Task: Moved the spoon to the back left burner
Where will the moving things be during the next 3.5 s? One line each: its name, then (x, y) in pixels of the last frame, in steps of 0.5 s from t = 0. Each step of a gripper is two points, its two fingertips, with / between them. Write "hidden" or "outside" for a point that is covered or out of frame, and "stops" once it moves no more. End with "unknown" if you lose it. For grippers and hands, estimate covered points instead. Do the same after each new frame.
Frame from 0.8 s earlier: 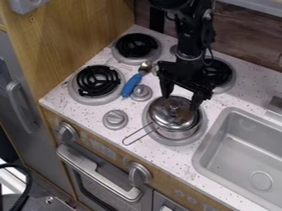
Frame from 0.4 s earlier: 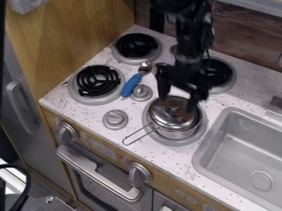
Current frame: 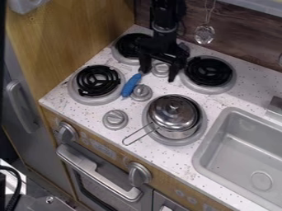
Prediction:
spoon with blue handle: (136, 80) (136, 80) (136, 80) (136, 80) (151, 81) (186, 81) (198, 78) (201, 81)
black robot gripper: (145, 73)/(171, 82) (138, 76)/(162, 83) (131, 79)/(154, 84) (129, 80)/(145, 84) (146, 81)/(156, 85) (183, 81)/(193, 86) (190, 77)/(202, 85) (187, 82)/(206, 92)

